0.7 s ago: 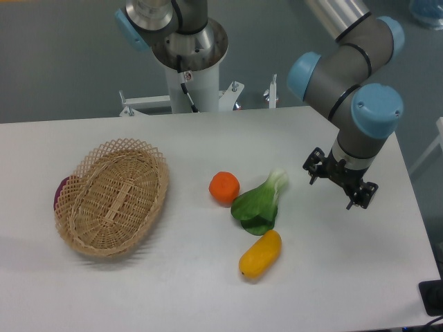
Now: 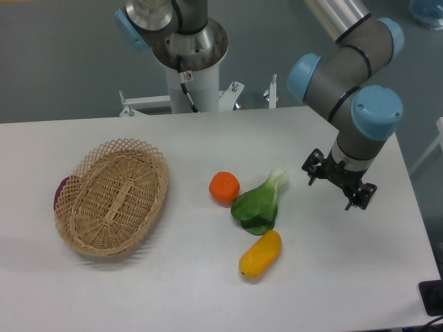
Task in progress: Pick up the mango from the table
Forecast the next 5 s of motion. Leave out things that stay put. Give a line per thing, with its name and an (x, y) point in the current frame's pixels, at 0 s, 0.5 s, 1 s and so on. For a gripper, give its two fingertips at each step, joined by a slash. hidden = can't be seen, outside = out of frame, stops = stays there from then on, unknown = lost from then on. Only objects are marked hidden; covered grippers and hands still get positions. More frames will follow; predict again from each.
yellow mango: (260, 255) (260, 255) (260, 255) (260, 255) (260, 255) (260, 255) (260, 255) (261, 254) (265, 250) (274, 243) (291, 228)
gripper: (347, 206)/(313, 184) (345, 206)/(310, 185) (341, 208)/(306, 188) (320, 229)/(285, 212) (292, 250)/(257, 233) (285, 263)/(250, 247) (271, 268)/(237, 251) (265, 268)/(236, 253) (263, 264)/(244, 255) (274, 258)/(255, 250) (292, 237)/(272, 229)

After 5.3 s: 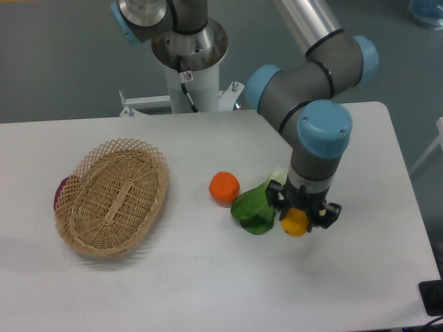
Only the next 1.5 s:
yellow mango: (303, 218) (319, 211) (324, 208) (324, 207)
gripper: (305, 227)/(285, 219) (321, 222)/(300, 213) (327, 219)/(305, 209) (326, 219)/(305, 209)

